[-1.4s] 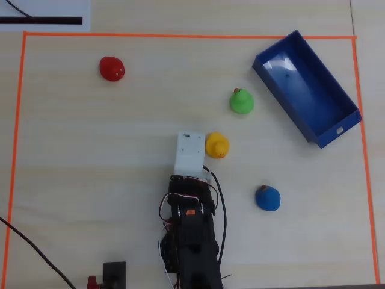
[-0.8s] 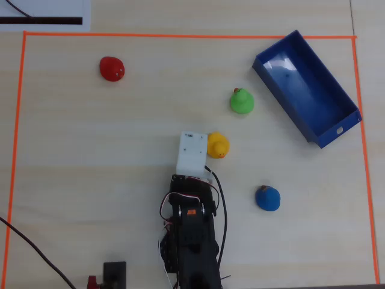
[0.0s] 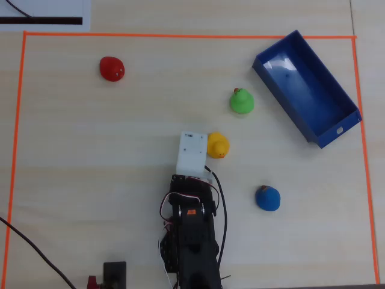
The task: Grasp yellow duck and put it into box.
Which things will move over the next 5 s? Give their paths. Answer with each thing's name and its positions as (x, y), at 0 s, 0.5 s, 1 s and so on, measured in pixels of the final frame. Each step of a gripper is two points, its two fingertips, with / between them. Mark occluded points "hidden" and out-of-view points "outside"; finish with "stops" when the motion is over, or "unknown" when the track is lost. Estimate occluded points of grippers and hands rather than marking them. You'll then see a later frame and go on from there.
yellow rubber duck: (217, 145) (217, 145) (217, 145) (217, 145) (217, 145) (217, 145) (215, 143) (218, 141) (226, 135) (276, 82) (304, 67)
gripper: (188, 179)/(188, 179) (188, 179)/(188, 179) (188, 179)/(188, 179) (193, 143)/(191, 142) (233, 132)/(212, 119) (232, 154)/(213, 141) (225, 152)/(205, 139) (227, 147)/(210, 137) (232, 142)/(229, 140) (270, 84)/(268, 80) (313, 66)/(311, 63)

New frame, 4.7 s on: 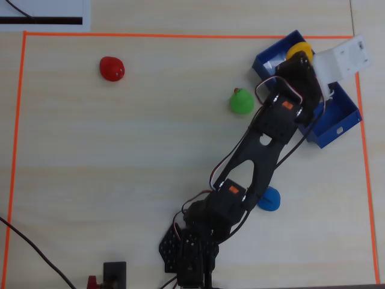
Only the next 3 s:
yellow rubber duck: (300, 57) (306, 73) (307, 83) (298, 86) stops
gripper: (307, 62)/(305, 58) (311, 82)/(310, 79) (313, 90)/(307, 80) (315, 74)/(309, 51) (225, 105)/(225, 105) (196, 176)/(196, 176) (190, 179)/(190, 179)

